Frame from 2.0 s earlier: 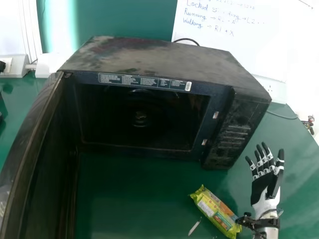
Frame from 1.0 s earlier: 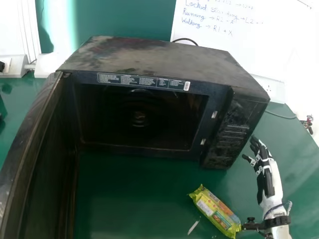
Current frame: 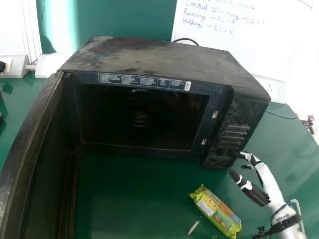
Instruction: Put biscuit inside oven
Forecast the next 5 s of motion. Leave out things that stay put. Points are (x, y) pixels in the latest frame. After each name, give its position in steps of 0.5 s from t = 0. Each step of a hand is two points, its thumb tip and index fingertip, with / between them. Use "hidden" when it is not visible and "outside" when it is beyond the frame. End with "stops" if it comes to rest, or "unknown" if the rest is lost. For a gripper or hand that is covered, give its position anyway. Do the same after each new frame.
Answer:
green biscuit packet: (215, 212) (215, 212) (215, 212) (215, 212) (215, 212) (217, 208) (218, 203) (219, 201) (218, 201) (216, 203) (213, 205)
right robot hand: (230, 170)/(238, 155) (222, 184)/(234, 167) (214, 198)/(230, 180) (209, 204)/(228, 183) (204, 211)/(225, 186) (206, 208)/(225, 186) (207, 206)/(225, 187) (207, 207)/(225, 188) (205, 212)/(224, 191) (202, 218)/(223, 194) (198, 224)/(221, 197)

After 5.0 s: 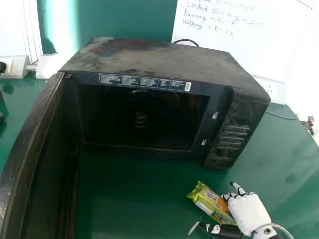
green biscuit packet: (213, 205) (214, 205) (214, 205) (215, 203) (215, 200) (211, 196) (203, 189) (190, 182) (174, 177) (162, 174) (153, 163)
right robot hand: (198, 224)/(221, 197) (203, 224)/(224, 197) (203, 220)/(224, 194) (208, 212)/(225, 194) (209, 207)/(226, 193) (205, 203)/(223, 190) (197, 197)/(216, 184) (184, 190)/(203, 176) (167, 186)/(188, 172) (156, 184)/(175, 169) (147, 173)/(166, 157)

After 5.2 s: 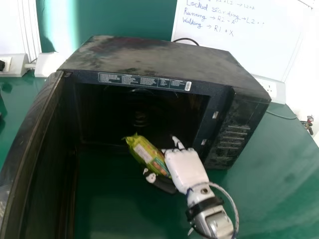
green biscuit packet: (149, 157) (149, 142) (147, 129) (144, 121) (142, 119) (140, 116) (139, 116) (139, 116) (139, 116) (140, 115) (146, 114)
right robot hand: (144, 168)/(162, 151) (144, 151)/(162, 136) (142, 138)/(161, 124) (139, 130)/(158, 116) (137, 128)/(155, 115) (135, 125)/(153, 112) (135, 124)/(152, 112) (135, 123)/(151, 112) (135, 123)/(150, 112) (136, 123)/(151, 112) (139, 122)/(157, 111)

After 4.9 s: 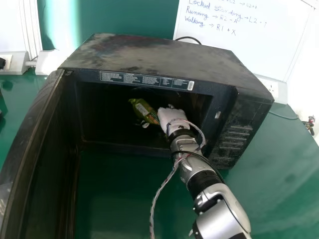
green biscuit packet: (146, 113) (145, 117) (143, 120) (142, 123) (144, 124) (144, 124) (146, 125) (145, 125) stops
right robot hand: (140, 121)/(157, 110) (138, 122)/(159, 113) (137, 122)/(159, 113) (137, 123)/(160, 113) (140, 125)/(163, 117) (143, 130)/(163, 121) (145, 137)/(165, 125) (145, 147)/(166, 128) (144, 146)/(167, 127) (145, 148)/(168, 129) (147, 153)/(172, 136)

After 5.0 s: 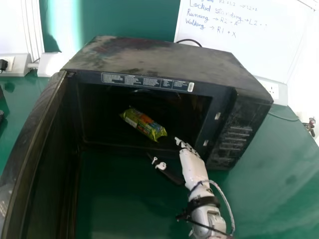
black microwave oven door: (40, 174) (40, 174) (40, 174) (40, 174) (40, 174) (40, 174) (40, 174) (40, 174) (41, 174) (46, 175) (57, 176)
right robot hand: (147, 153)/(172, 136) (152, 156)/(177, 137) (161, 160)/(188, 138) (176, 166)/(202, 142) (193, 166)/(220, 144) (211, 167)/(237, 146) (228, 170)/(246, 153) (250, 166)/(252, 157) (277, 168)/(267, 160) (293, 170)/(281, 162) (293, 171)/(282, 162)
left robot hand: outside outside outside outside outside outside outside outside (8, 157)/(9, 127) (25, 173)/(21, 135) (46, 194)/(32, 142)

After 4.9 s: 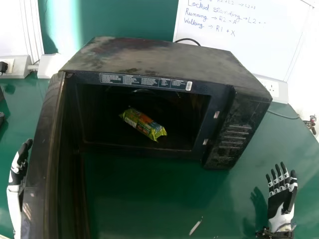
black microwave oven door: (56, 176) (65, 176) (79, 175) (106, 172) (128, 163) (137, 157) (141, 152) (144, 148) (146, 144) (148, 135) (147, 128)
left robot hand: (44, 192)/(30, 141) (62, 209)/(44, 147) (77, 221)/(59, 151) (86, 219)/(77, 152) (91, 217)/(87, 152) (97, 215)/(96, 151) (105, 214)/(106, 150) (111, 212)/(115, 150) (114, 210)/(118, 151) (122, 205)/(129, 145) (130, 202)/(140, 141)

